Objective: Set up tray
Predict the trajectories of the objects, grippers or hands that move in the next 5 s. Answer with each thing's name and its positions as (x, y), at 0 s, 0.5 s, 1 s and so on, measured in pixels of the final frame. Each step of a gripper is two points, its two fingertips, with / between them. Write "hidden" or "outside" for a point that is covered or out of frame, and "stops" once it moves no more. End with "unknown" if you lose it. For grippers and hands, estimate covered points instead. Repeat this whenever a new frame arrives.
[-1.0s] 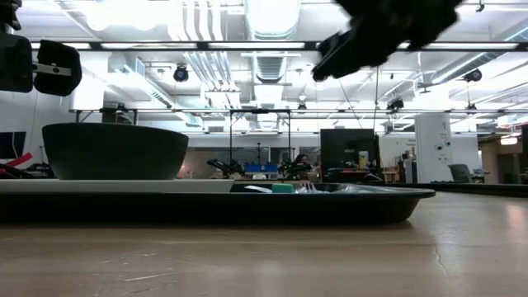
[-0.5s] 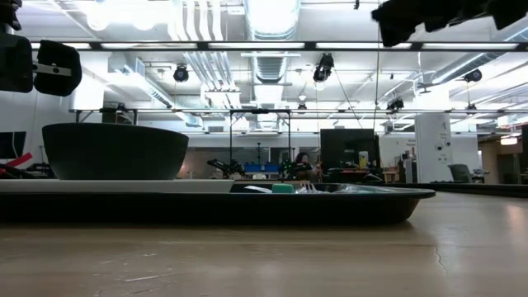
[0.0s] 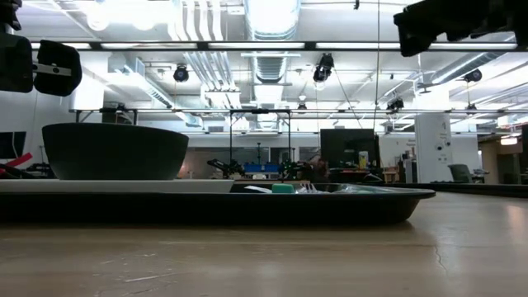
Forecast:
robot's right gripper: (393, 37)/(386, 41) (438, 36)/(429, 40) (440, 74)/(430, 76) (438, 85)/(430, 86) stops

